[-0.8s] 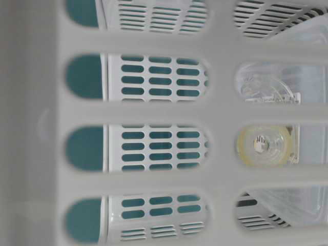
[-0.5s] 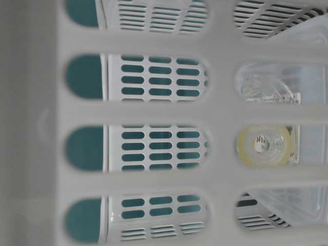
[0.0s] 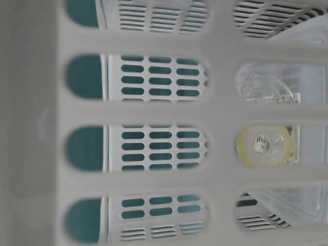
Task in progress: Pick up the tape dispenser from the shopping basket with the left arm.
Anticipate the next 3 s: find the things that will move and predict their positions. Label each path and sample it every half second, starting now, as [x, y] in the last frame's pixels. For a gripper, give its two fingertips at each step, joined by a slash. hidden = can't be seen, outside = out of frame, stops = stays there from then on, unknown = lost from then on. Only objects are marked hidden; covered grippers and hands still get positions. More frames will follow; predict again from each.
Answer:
black robot gripper: outside [144, 168]/[143, 160] [237, 158]/[228, 154] [267, 142]/[260, 140] outside outside outside

